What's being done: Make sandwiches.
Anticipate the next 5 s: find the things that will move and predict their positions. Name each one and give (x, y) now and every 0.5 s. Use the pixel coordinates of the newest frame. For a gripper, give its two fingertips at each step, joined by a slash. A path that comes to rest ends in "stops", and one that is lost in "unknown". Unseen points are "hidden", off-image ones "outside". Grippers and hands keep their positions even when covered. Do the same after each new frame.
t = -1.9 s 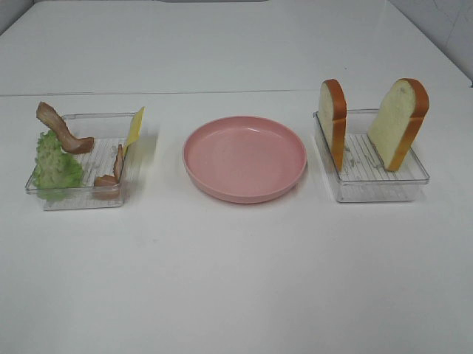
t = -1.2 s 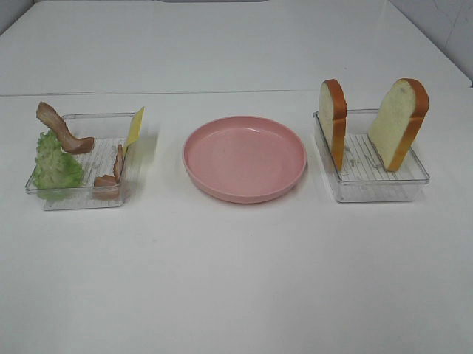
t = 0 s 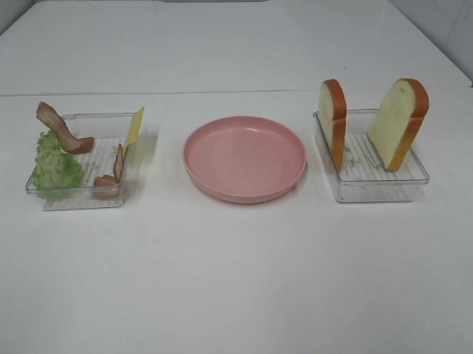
white bread slice: (333, 124) (333, 124) (333, 124) (333, 124) (333, 124) (333, 124) (334, 125) (332, 94) (287, 54) (233, 86) (224, 113)
right gripper: outside outside outside (352, 81)/(420, 67) (323, 105)/(380, 88) (305, 125)/(352, 108) (317, 129)/(345, 119) (325, 90)/(339, 85) (282, 46)/(297, 44) (230, 80)/(246, 79) (222, 108)/(237, 107)

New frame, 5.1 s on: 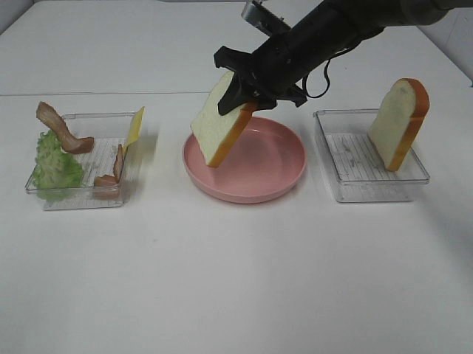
white bread slice: (223, 119) (224, 133) (236, 142) (245, 146) (248, 148) (247, 151) (243, 161) stops
right gripper: (221, 114)/(236, 113) (222, 126)/(237, 125) (224, 133)/(243, 134) (234, 138)/(252, 139) (247, 147)/(262, 142) (255, 142)/(273, 133) (257, 120)/(298, 91) (270, 80)/(322, 53) (307, 17)/(367, 6) (377, 72)/(454, 53) outside

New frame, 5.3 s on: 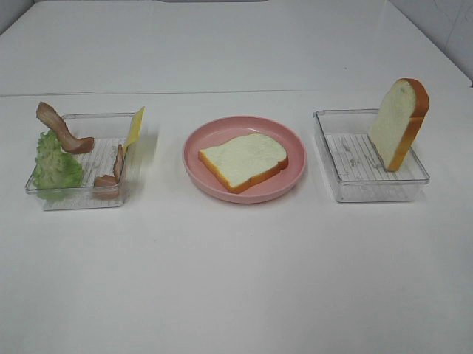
left gripper: outside outside outside outside outside outside outside outside outside (0, 136)/(64, 133) (13, 150)/(76, 145)

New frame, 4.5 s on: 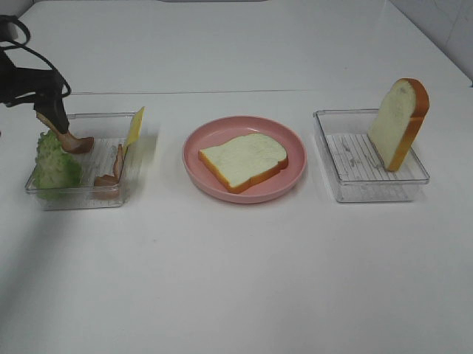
green lettuce leaf: (56, 166) (56, 166) (56, 166) (56, 167) (56, 167) (54, 161) (53, 138) (71, 103) (162, 42) (202, 82) (242, 123)
left gripper: (0, 136)/(64, 133) (14, 151)/(77, 146) (24, 165)/(85, 159) (30, 165)/(68, 161) (35, 165)/(53, 163) (37, 161)/(43, 159) (40, 135)/(45, 134) (61, 99)/(66, 98) (152, 36)/(156, 34) (189, 77)/(194, 77) (225, 119)/(231, 119)

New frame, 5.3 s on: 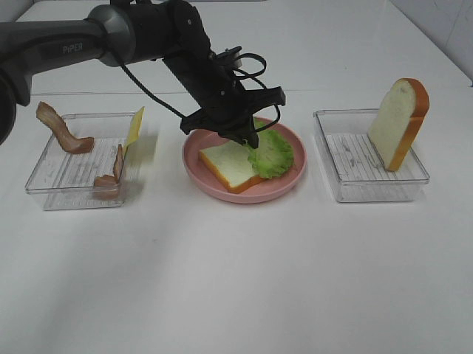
green lettuce leaf: (269, 150) (254, 152) stops
brown bacon strip: (64, 131) (64, 131) (64, 131) (64, 131) (64, 131) (64, 131) (64, 131) (64, 131) (64, 131) (64, 131) (55, 116)
left gripper: (250, 147)/(256, 148) (219, 152)/(269, 143) (192, 88)/(257, 88) (129, 73)/(199, 78) (62, 78)/(125, 80) (10, 93)/(60, 90) (9, 109)/(59, 101) (21, 125)/(75, 112) (30, 125)/(62, 117) (38, 120)/(48, 117) (37, 99)/(42, 98)

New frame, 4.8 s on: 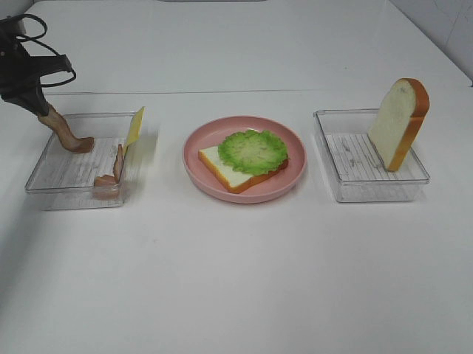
brown bacon strip: (64, 131) (43, 94) (142, 62) (239, 70) (265, 103) (292, 136) (269, 147) (258, 152) stops
left gripper: (41, 117)/(47, 115) (30, 73)/(35, 72) (138, 37)/(143, 34) (231, 46)/(236, 43) (253, 84)/(258, 81) (275, 121)/(280, 118) (241, 140)/(246, 137) (222, 148)/(238, 145) (194, 110)/(258, 105) (149, 61)/(222, 64) (89, 112)/(169, 125)

